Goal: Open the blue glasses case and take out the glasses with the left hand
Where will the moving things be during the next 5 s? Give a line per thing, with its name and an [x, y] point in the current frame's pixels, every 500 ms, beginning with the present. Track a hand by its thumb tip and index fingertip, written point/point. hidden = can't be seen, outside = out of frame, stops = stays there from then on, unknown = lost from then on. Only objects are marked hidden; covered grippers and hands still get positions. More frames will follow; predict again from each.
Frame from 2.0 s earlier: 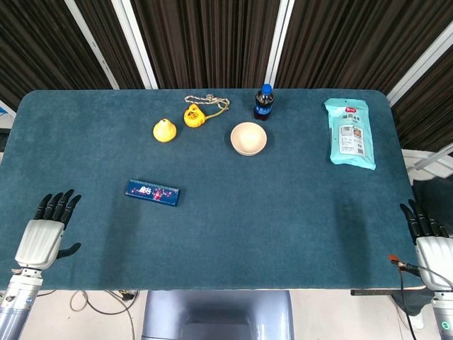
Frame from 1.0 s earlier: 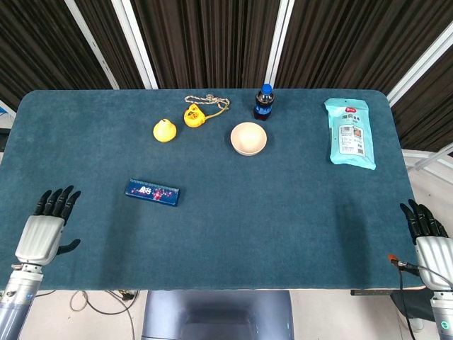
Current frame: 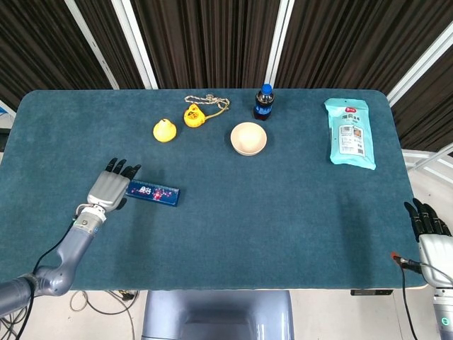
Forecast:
blue glasses case: [152, 193] [152, 193] [152, 193] [153, 192] [156, 194] [157, 188] [158, 183] [158, 183] [155, 187] [151, 204] [151, 218]
wire-frame glasses: hidden hidden hidden hidden hidden hidden [157, 194] [157, 194] [156, 196] [158, 207] [162, 215]
left robot hand: [126, 200]/[140, 166] [133, 199]/[147, 167] [136, 198]/[150, 168] [137, 198]/[150, 171] [139, 196]/[151, 174] [145, 184]/[154, 160] [147, 178]/[154, 154] [135, 199]/[143, 177] [132, 212]/[139, 194] [146, 231]/[153, 214] [165, 232]/[177, 211]

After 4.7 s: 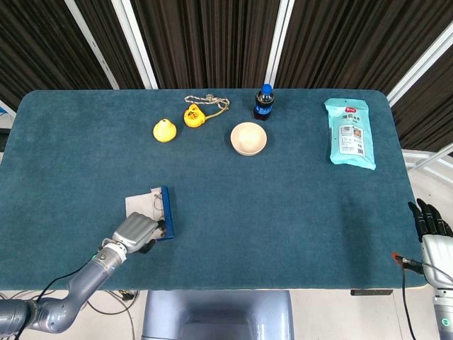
blue glasses case: [150, 215] [152, 220] [152, 220] [143, 230] [135, 239] [134, 241] [134, 241] [133, 241] [131, 240] [133, 227] [142, 206]
wire-frame glasses: [160, 213] [163, 216] [163, 216] [150, 221] [136, 227] [134, 229] [134, 229] [133, 229] [133, 228] [135, 215] [144, 195]
left robot hand: [155, 241]/[163, 224] [171, 226]/[186, 203] [163, 219]/[177, 197] [140, 219]/[152, 198] [120, 225]/[129, 205] [129, 223]/[136, 204] [132, 224]/[137, 206] [132, 225]/[136, 207] [133, 223]/[138, 206] [135, 210]/[139, 192] [144, 191]/[147, 172]

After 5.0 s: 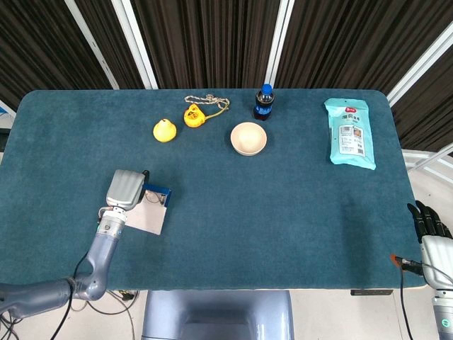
wire-frame glasses: [144, 195] [147, 193] [142, 214] [141, 218] [141, 218] [141, 218] [141, 218] [141, 219] [143, 219] [168, 225] [197, 230]
left robot hand: [144, 191]/[147, 172] [147, 187]/[149, 170] [147, 187]/[149, 170] [147, 193]/[151, 166] [139, 205]/[143, 185] [131, 222]/[135, 207] [134, 218]/[137, 205] [137, 219]/[140, 206] [140, 219]/[143, 207] [166, 223]/[170, 210] [196, 228]/[202, 212]

